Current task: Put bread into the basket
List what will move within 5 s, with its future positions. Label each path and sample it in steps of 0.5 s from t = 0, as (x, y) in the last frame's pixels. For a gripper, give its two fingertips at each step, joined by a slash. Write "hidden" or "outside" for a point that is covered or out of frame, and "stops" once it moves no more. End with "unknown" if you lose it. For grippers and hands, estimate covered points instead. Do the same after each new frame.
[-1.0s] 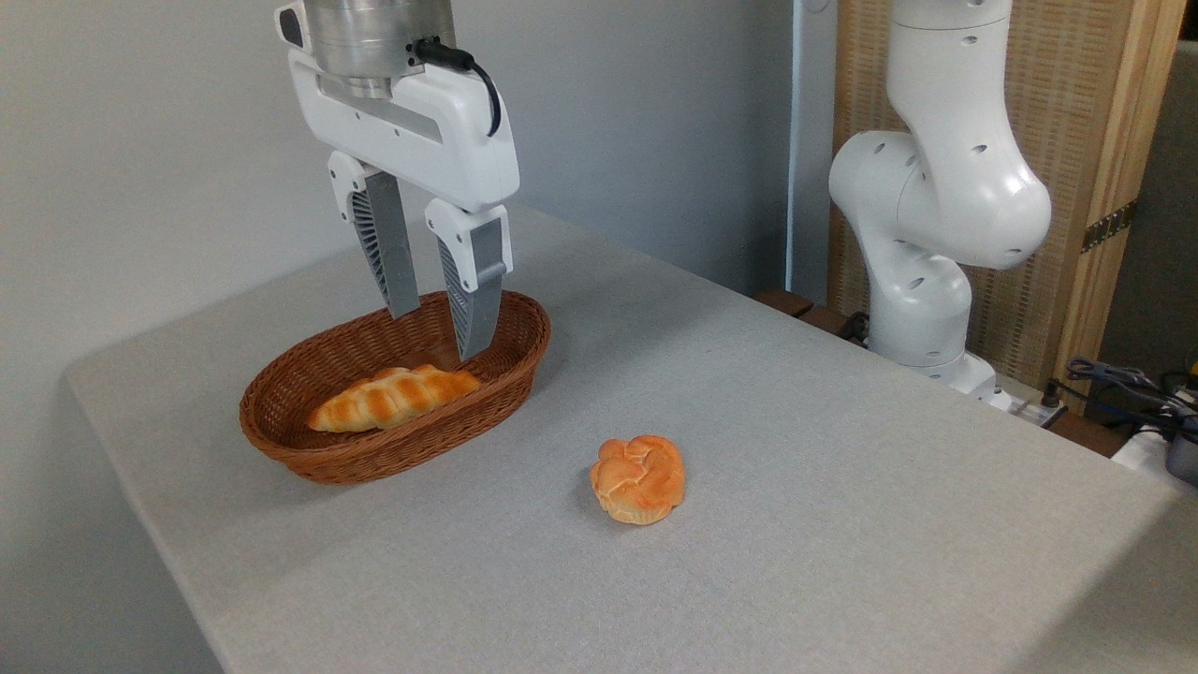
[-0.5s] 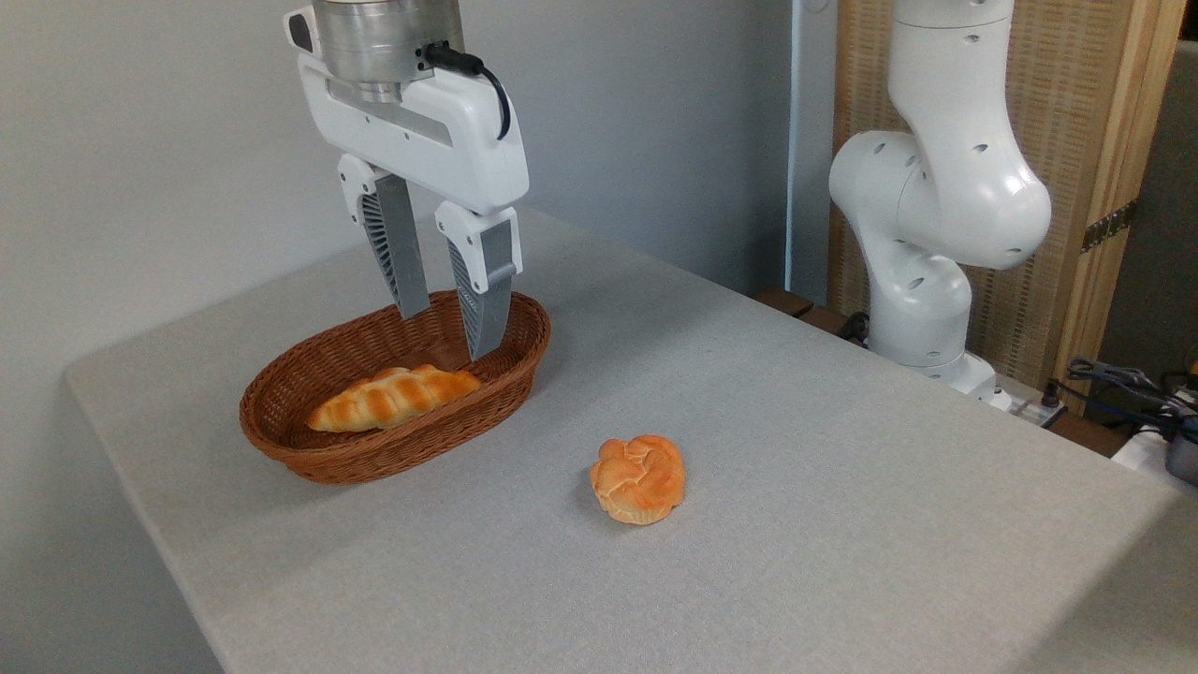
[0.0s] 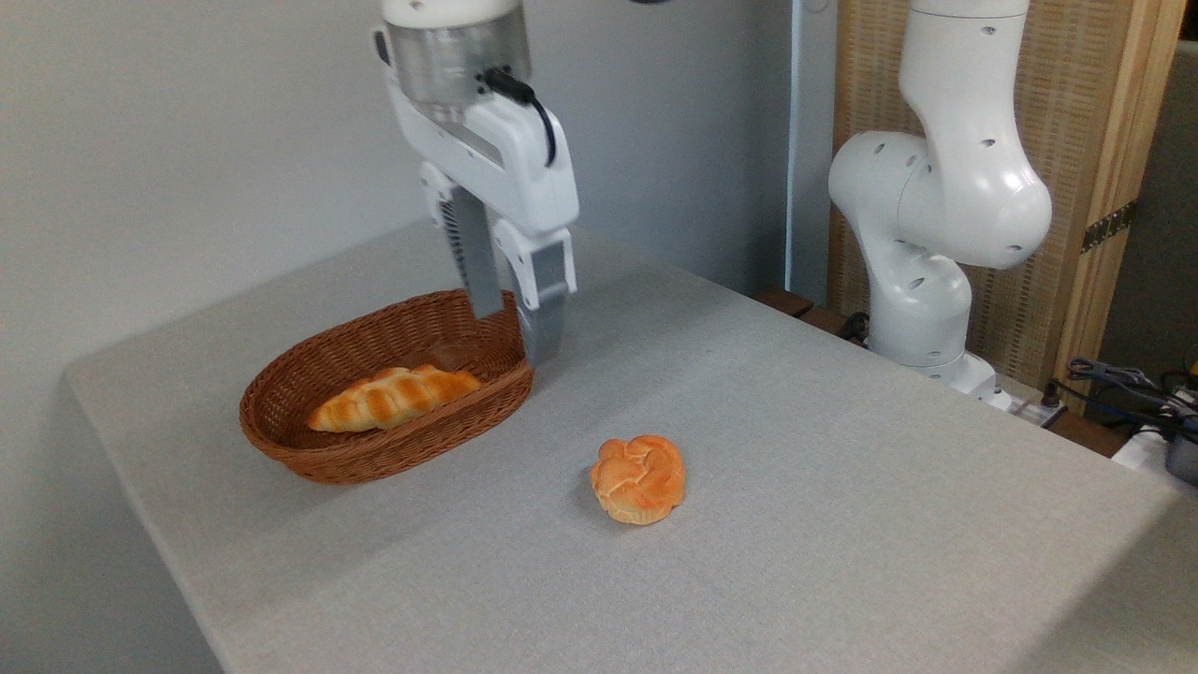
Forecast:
round bread roll: (638, 479) (635, 477) (632, 475) (617, 458) (554, 382) (492, 305) (464, 305) (436, 305) (436, 319) (435, 332) (434, 343)
robot gripper: (487, 315)/(543, 363) (536, 367)/(586, 413) (586, 420)/(628, 462) (613, 447)/(649, 486) (550, 371)/(582, 405) (487, 294)/(515, 324) (460, 295)/(488, 324) (434, 296)/(461, 324) (432, 294)/(474, 329) (429, 293)/(487, 335) (427, 292)/(498, 339)

